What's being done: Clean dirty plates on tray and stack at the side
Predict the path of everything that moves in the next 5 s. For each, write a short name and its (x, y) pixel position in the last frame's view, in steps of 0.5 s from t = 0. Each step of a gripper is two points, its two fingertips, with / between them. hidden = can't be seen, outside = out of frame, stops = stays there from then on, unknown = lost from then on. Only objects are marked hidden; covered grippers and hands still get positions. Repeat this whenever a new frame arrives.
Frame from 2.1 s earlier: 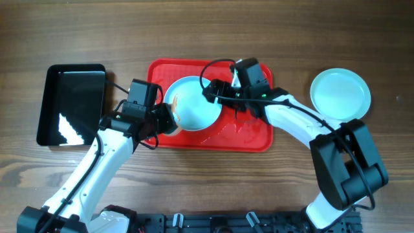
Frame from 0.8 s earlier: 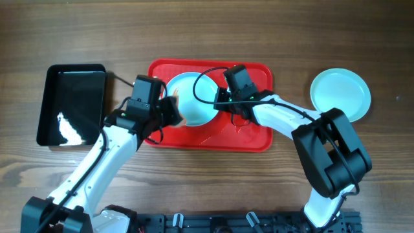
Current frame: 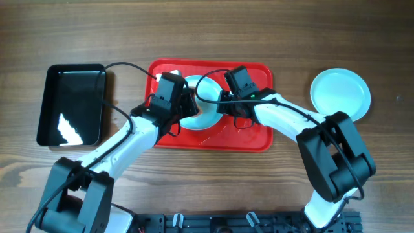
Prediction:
orange and green sponge: (193, 107) (196, 108) (197, 109) (194, 109) (189, 107) (183, 102) (180, 92) (187, 90) (201, 105) (195, 100) (188, 92)
robot's left gripper: (192, 101)/(192, 101) (193, 102)/(193, 102) (197, 107)/(197, 107) (191, 109)/(191, 109) (187, 104)/(187, 104) (175, 95)/(175, 95) (175, 84)/(175, 84) (186, 92)/(186, 92) (204, 107)/(204, 107) (196, 97)/(196, 97) (182, 78)/(182, 78)

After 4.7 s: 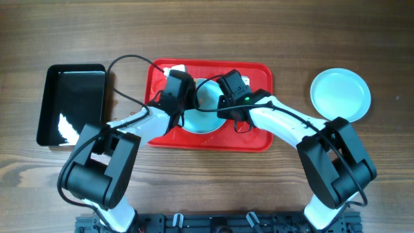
orange and green sponge: (192, 96) (186, 89) (184, 91) (187, 99) (189, 106) (192, 111) (192, 112) (192, 112) (193, 112) (193, 110) (194, 108)
robot's left gripper: (192, 90)/(192, 90) (179, 74)/(179, 74) (193, 83)/(193, 83) (187, 107)/(187, 107) (188, 105)/(191, 105) (193, 108)/(201, 108) (185, 100)/(195, 101) (192, 106)/(201, 107) (192, 105)/(200, 105) (192, 102)/(199, 103) (196, 102)/(196, 102)

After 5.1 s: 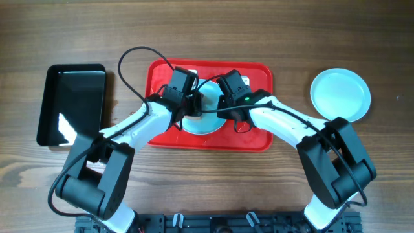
orange and green sponge: (194, 108) (199, 95) (195, 99) (184, 96) (196, 100) (187, 96) (174, 89) (164, 86) (170, 93) (177, 100) (183, 105)
robot's left gripper: (196, 101)/(196, 101) (200, 88)/(200, 88) (191, 92)/(191, 92) (181, 89)/(181, 89) (197, 90)/(197, 90) (193, 107)/(193, 107) (176, 100)/(176, 100) (176, 88)/(177, 88) (204, 102)/(204, 102) (189, 102)/(189, 102) (171, 95)/(171, 95)

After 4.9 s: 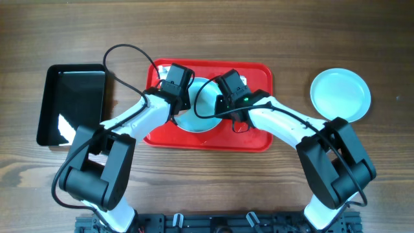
light blue plate: (197, 105) (197, 107) (198, 108) (199, 108) (195, 107) (196, 109) (208, 105) (232, 91) (235, 80) (233, 71) (234, 63)
orange and green sponge: (182, 106) (188, 102) (195, 100) (203, 109) (182, 106) (166, 97) (167, 116) (171, 123) stops
robot's left gripper: (174, 97)/(174, 97) (157, 80)/(157, 80) (194, 94)/(194, 94) (201, 106)/(201, 106) (172, 99)/(172, 99) (154, 78)/(155, 78) (161, 109)/(161, 109) (165, 114)/(166, 114) stops
robot's right gripper: (225, 108)/(225, 108) (226, 109)/(226, 109) (226, 109)/(226, 109) (226, 109)/(226, 109) (223, 109)/(224, 109) (225, 109)/(225, 109) (233, 105)/(233, 105) (258, 76)/(259, 76) (256, 62)/(257, 62) (241, 50)/(241, 50) (241, 53)/(241, 53)

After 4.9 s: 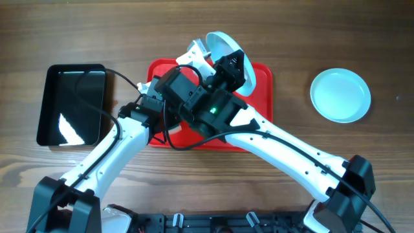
light blue plate: (231, 63) (247, 63) (264, 62) (293, 64) (360, 78) (359, 89) (349, 89) (345, 91) (341, 94) stops
orange and green sponge: (173, 124) (173, 124) (173, 125) (173, 125) (174, 124) (175, 124) (175, 123) (174, 117) (172, 112) (141, 109) (93, 102)
robot's left gripper: (168, 115)/(169, 115) (168, 115)/(169, 115) (168, 115)/(168, 115) (168, 116)/(168, 115) (170, 114)/(170, 114) (172, 114)/(172, 114) (171, 115)/(172, 115) (172, 114)/(172, 114) (169, 102)/(169, 102) (138, 91)/(138, 91) (74, 94)/(74, 94)
robot's right gripper: (240, 52)/(241, 52) (274, 58)/(274, 58) (298, 59)/(299, 59) (330, 66)/(331, 66) (392, 104)/(393, 105) (384, 109)/(384, 109) (373, 107)/(374, 109) (364, 100)/(369, 109) (319, 85)/(334, 105) (265, 91)/(287, 103) (235, 103)/(260, 108)

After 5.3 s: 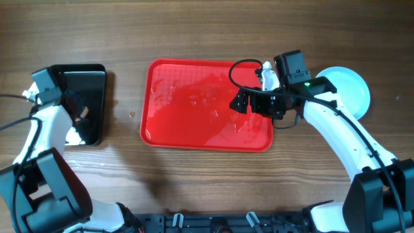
robot's left gripper: (69, 104)/(70, 103) (63, 117)/(75, 96) (63, 100)/(63, 100) (72, 110)/(72, 110) (72, 113)/(72, 113) (69, 96)/(86, 71) (85, 111)/(105, 85) stops
robot's right gripper: (231, 106)/(255, 110) (231, 107)/(256, 112) (231, 107)/(256, 112) (232, 107)/(257, 112) (233, 110)/(259, 114) (236, 115)/(262, 121) (251, 145)/(282, 145) (256, 153)/(287, 156) (248, 143)/(280, 148) (248, 129)/(276, 129) (257, 143)/(282, 130)

